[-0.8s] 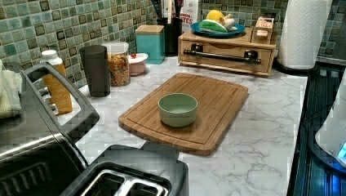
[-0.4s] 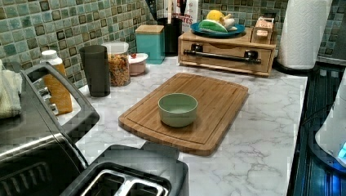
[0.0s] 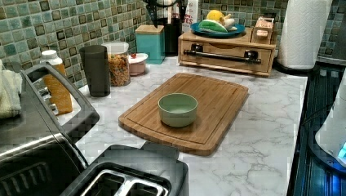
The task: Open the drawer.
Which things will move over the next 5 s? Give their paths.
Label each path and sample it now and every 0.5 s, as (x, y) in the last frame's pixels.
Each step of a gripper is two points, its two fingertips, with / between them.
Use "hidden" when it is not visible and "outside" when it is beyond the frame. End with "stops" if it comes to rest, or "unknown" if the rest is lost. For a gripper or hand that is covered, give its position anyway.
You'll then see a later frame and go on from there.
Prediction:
black robot gripper: (156, 28)/(182, 21) (176, 39)/(192, 30) (187, 45)/(194, 34) (199, 48)/(204, 35) (208, 52)/(212, 39) (212, 60)/(217, 47) (207, 66)/(213, 53) (207, 72)/(213, 58) (209, 75)/(215, 60) (209, 77)/(215, 62) (205, 83)/(211, 68)

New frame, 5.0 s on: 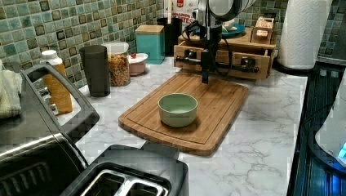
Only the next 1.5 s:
wooden drawer with black handle: (225, 56) (220, 63) (217, 67) (217, 67)
black robot gripper: (205, 83)/(211, 68) (198, 94)/(205, 77) (193, 100)/(202, 82) (193, 100)/(202, 82)

